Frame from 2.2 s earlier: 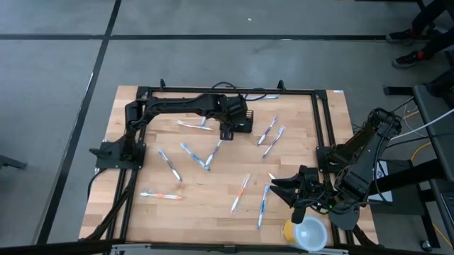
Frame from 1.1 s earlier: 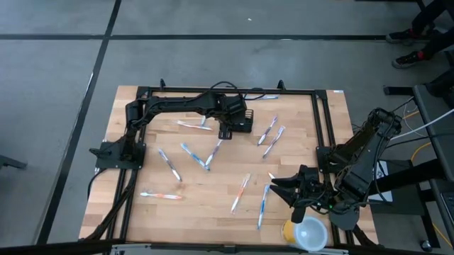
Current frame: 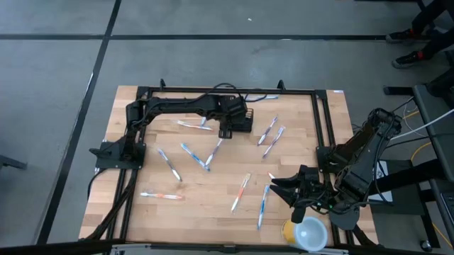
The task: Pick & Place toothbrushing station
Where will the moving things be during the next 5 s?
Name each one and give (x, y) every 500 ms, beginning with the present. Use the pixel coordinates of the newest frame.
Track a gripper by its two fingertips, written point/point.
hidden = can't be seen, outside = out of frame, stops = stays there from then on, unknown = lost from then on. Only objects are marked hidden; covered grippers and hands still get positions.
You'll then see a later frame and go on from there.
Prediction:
blue wrapped toothbrush: (195, 157) (195, 157) (195, 157) (195, 157) (195, 157) (195, 157) (195, 157) (194, 155) (200, 142) (207, 115) (216, 94)
robot's left gripper: (233, 116)/(232, 121) (234, 115)/(234, 120) (234, 115)/(234, 120) (225, 126)/(226, 130) (201, 151)/(204, 153) (180, 147)/(184, 146) (179, 147)/(183, 145) (181, 145)/(184, 143) (192, 135)/(192, 135) (200, 99)/(200, 99) (215, 81)/(215, 81)
robot's right gripper: (270, 186)/(272, 180) (270, 186)/(272, 180) (270, 186)/(272, 180) (275, 191)/(276, 185) (278, 190)/(279, 183) (278, 191)/(279, 184) (278, 191)/(279, 184) (279, 189)/(280, 182) (280, 186)/(281, 180) stops

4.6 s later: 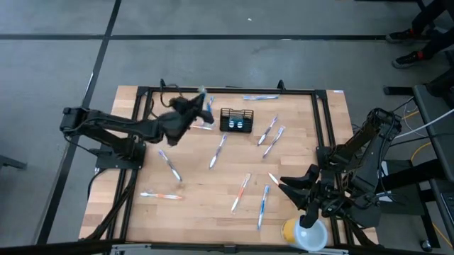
blue wrapped toothbrush: (208, 108) (218, 90) (225, 101) (225, 106) (224, 108) (223, 112) stops
robot's left gripper: (204, 93)/(204, 93) (216, 79)/(216, 79) (224, 88)/(224, 88) (225, 95)/(228, 97) (221, 90)/(228, 93) (221, 96)/(228, 101) (201, 85)/(210, 88) (203, 90)/(210, 91) (208, 92)/(215, 94) (211, 95)/(218, 97) (212, 94)/(217, 96)

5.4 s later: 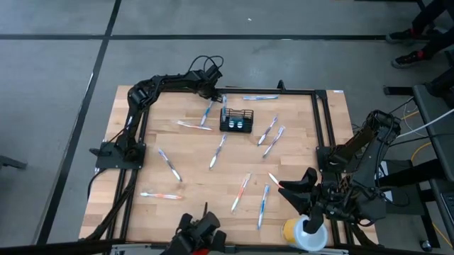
blue wrapped toothbrush: (207, 112) (205, 102) (207, 95) (210, 96) (215, 99) (225, 101) (228, 103) (230, 102) (229, 100) (230, 102) (229, 109)
robot's left gripper: (212, 97)/(216, 98) (215, 90)/(215, 90) (219, 66)/(219, 66) (205, 79)/(205, 80) (218, 80)/(218, 80) (226, 84)/(226, 84) (230, 81)/(230, 81) (232, 82)/(232, 82) (229, 79)/(229, 79) (230, 82)/(230, 82) (229, 92)/(229, 92)

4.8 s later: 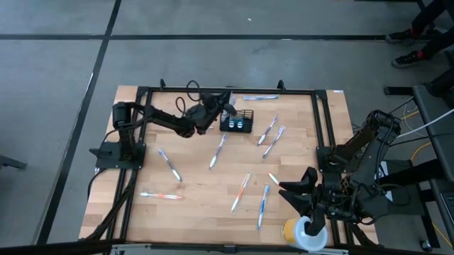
white and yellow cup: (305, 233) (305, 233) (305, 233) (305, 233) (305, 233) (305, 233) (305, 226) (306, 218) (306, 218) (309, 216) (309, 215)
robot's left gripper: (231, 89)/(231, 89) (228, 94)/(229, 94) (224, 91)/(230, 92) (212, 82)/(217, 86) (180, 103)/(181, 110) (171, 102)/(174, 111) (156, 87)/(161, 94) (160, 90)/(164, 97) (159, 90)/(161, 97) (158, 88)/(160, 95) (159, 85)/(161, 93)
robot's right gripper: (279, 191)/(279, 184) (279, 191)/(279, 184) (279, 192)/(279, 185) (278, 190)/(279, 183) (271, 174)/(273, 168) (276, 128)/(279, 123) (271, 113)/(273, 109) (261, 104)/(262, 99) (267, 103)/(269, 98) (268, 96)/(270, 91) (267, 100)/(268, 96)

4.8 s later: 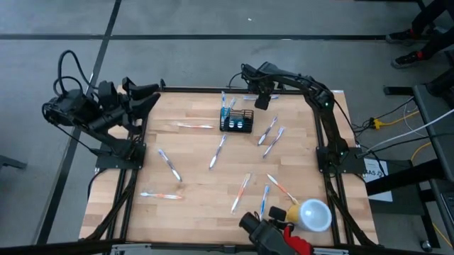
blue wrapped toothbrush: (260, 98) (261, 97) (261, 97) (259, 97) (259, 97) (258, 97) (258, 98) (260, 98) (261, 89) (252, 84) (235, 102)
robot's left gripper: (159, 86)/(161, 94) (160, 86)/(161, 94) (159, 89)/(160, 97) (158, 88)/(160, 96) (158, 89)/(160, 98) (158, 88)/(160, 96) (158, 88)/(160, 95) (158, 87)/(159, 95) (161, 89)/(163, 97) (177, 101)/(182, 107) (210, 100)/(214, 105)
robot's right gripper: (268, 98)/(270, 94) (265, 101)/(267, 97) (263, 100)/(265, 96) (262, 102)/(262, 102) (255, 98)/(255, 98) (260, 98)/(262, 94) (261, 103)/(263, 99) (262, 105)/(262, 105) (264, 89)/(264, 89) (256, 92)/(256, 92) (237, 109)/(238, 108)

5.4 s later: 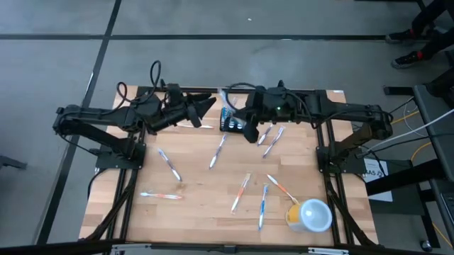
blue wrapped toothbrush: (231, 106) (229, 115) (224, 114) (217, 106) (217, 99) (221, 102) (224, 105) (226, 106) stops
robot's left gripper: (211, 93)/(216, 97) (218, 93)/(221, 96) (219, 90)/(219, 90) (213, 83)/(213, 83) (220, 80)/(220, 80) (230, 88)/(230, 88) (229, 86)/(229, 86) (229, 86)/(229, 87) (233, 88)/(233, 88) stops
robot's right gripper: (233, 114)/(233, 113) (228, 120)/(228, 120) (224, 126)/(224, 123) (228, 127)/(231, 114) (245, 132)/(248, 119) (250, 141)/(254, 129) (258, 141)/(263, 130) (262, 143)/(266, 132) stops

